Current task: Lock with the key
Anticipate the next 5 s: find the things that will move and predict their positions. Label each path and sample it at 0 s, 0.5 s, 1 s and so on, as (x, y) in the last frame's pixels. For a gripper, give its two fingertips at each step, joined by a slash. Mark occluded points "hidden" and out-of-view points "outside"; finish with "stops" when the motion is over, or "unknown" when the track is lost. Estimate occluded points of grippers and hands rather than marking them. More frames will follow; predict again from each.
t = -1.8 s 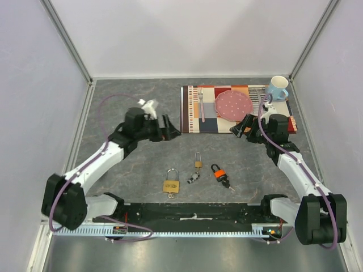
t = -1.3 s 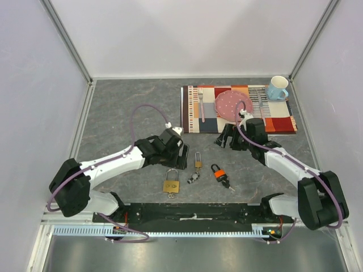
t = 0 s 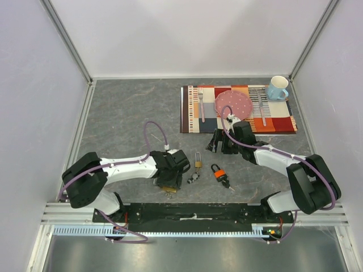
large brass padlock: (171, 183) (171, 155) (173, 151) (174, 150) (174, 150) (175, 150) (178, 155) stops
small brass padlock: (198, 162) (198, 162) (198, 162) (198, 162) (204, 163) (210, 164) stops
small figurine keychain: (193, 178) (193, 178) (193, 178) (193, 178) (197, 176) (200, 174) stops
robot's left gripper: (163, 185)/(176, 188) (164, 159)/(177, 159) (163, 152)/(179, 153) (155, 150)/(171, 151) (161, 153)/(176, 155) (167, 150)/(180, 153) (173, 155)/(185, 159) (166, 148)/(180, 149) (168, 156)/(177, 153) (172, 160)/(176, 158) (173, 160)/(176, 159)
robot's right gripper: (207, 148)/(221, 149) (206, 150)/(221, 150) (192, 160)/(208, 155) (189, 157)/(198, 153) (203, 157)/(208, 156) (208, 160)/(224, 157) (202, 153)/(220, 150) (197, 154)/(214, 150) (189, 162)/(200, 160) (180, 160)/(188, 161) (182, 158)/(187, 160)

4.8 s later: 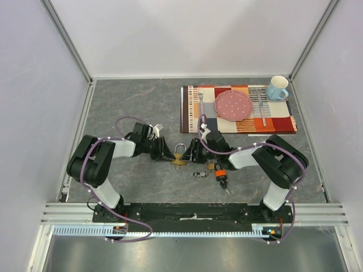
robot's left gripper: (173, 160)/(175, 159) (174, 160)/(175, 159) (175, 159)/(175, 159) (176, 158)/(176, 158) (175, 159)/(175, 159) (170, 157)/(175, 155) (170, 158)/(183, 158) (175, 158)/(189, 160) (176, 155)/(189, 156) (175, 155)/(188, 157) (172, 162)/(184, 165)
robot's right gripper: (180, 159)/(187, 160) (182, 156)/(186, 157) (179, 154)/(189, 155) (180, 153)/(190, 153) (182, 151)/(187, 153) (184, 160)/(191, 161) (196, 150)/(209, 151) (205, 146)/(218, 148) (206, 147)/(219, 149) (205, 147)/(218, 149) (200, 147)/(212, 151)

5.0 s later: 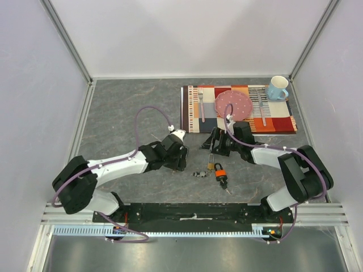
large brass padlock: (181, 159) (187, 161) (188, 160) (191, 159) (201, 156) (202, 152) (202, 148) (204, 150) (195, 152) (192, 158) (196, 163)
robot's left gripper: (172, 161)/(185, 165) (179, 162)/(191, 168) (179, 161)/(190, 167) (178, 158)/(190, 163) (177, 137)/(185, 142) (192, 152)/(198, 158) (196, 152)/(204, 158) (205, 157)/(206, 158) (192, 158)/(194, 159) (191, 164)/(192, 166) (193, 169)/(193, 171)
robot's right gripper: (200, 148)/(211, 151) (186, 150)/(195, 152) (188, 151)/(188, 151) (188, 147)/(188, 147) (201, 144)/(201, 144) (202, 139)/(202, 139) (203, 137)/(203, 137) (203, 136)/(203, 136) (202, 130)/(212, 133) (199, 136)/(207, 129) (194, 158)/(194, 147)

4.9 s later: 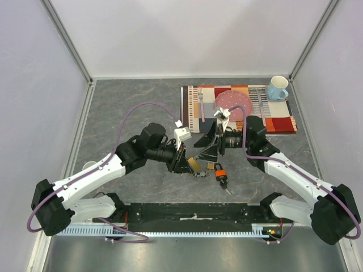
large brass padlock: (196, 163) (194, 165) (193, 166) (193, 167) (193, 167) (190, 160) (190, 151) (191, 141) stops
robot's left gripper: (193, 169)/(193, 171) (192, 171)/(193, 173) (188, 171)/(189, 173) (188, 172)/(189, 174) (188, 171)/(189, 173) (186, 139)/(192, 147) (179, 132)/(183, 145) (185, 133)/(185, 145) (190, 136)/(190, 140) (192, 139)/(192, 144) (192, 141)/(192, 143)
robot's right gripper: (194, 156)/(194, 145) (195, 159)/(195, 157) (195, 161)/(196, 156) (194, 160)/(194, 156) (194, 159)/(194, 159) (193, 154)/(193, 154) (198, 134)/(198, 134) stops

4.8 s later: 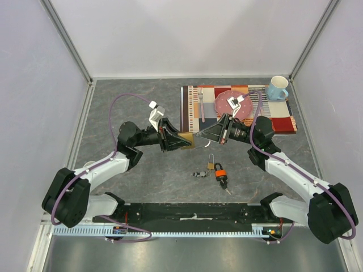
large brass padlock: (191, 141) (191, 142) (180, 143) (172, 144) stops
robot's left gripper: (192, 140)/(192, 142) (192, 144)/(192, 145) (177, 142)/(178, 143) (172, 144)/(173, 145) (173, 145)/(174, 145) (174, 146)/(174, 147) stops
robot's right gripper: (197, 134)/(197, 134) (197, 138)/(205, 134) (199, 140)/(209, 135) (194, 141)/(199, 136) (185, 147)/(189, 145) (184, 141)/(186, 140) (185, 142)/(186, 142) (186, 147)/(187, 145) (187, 147)/(187, 147) stops

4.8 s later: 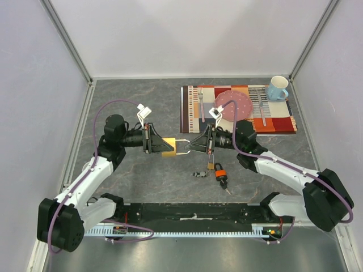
large brass padlock: (172, 147) (171, 143) (170, 140) (173, 143) (174, 144) (176, 145) (180, 145) (184, 147) (187, 147) (180, 137) (176, 130)
robot's left gripper: (174, 148)/(174, 148) (173, 147)/(173, 147) (172, 141)/(172, 141) (174, 144)/(175, 144) (175, 146)/(176, 146) (177, 146)/(178, 146) (181, 147)/(182, 147) (189, 154)/(191, 154) (188, 148)/(190, 148) (182, 138)/(184, 139) (179, 131)/(180, 131)
robot's right gripper: (185, 147)/(185, 147) (181, 145)/(181, 145) (179, 137)/(179, 137) (183, 140)/(183, 140) (183, 141)/(183, 141) (183, 142)/(183, 142) (186, 144)/(186, 144) (196, 151)/(196, 151) (195, 142)/(195, 142) (187, 132)/(187, 132) (183, 123)/(183, 123)

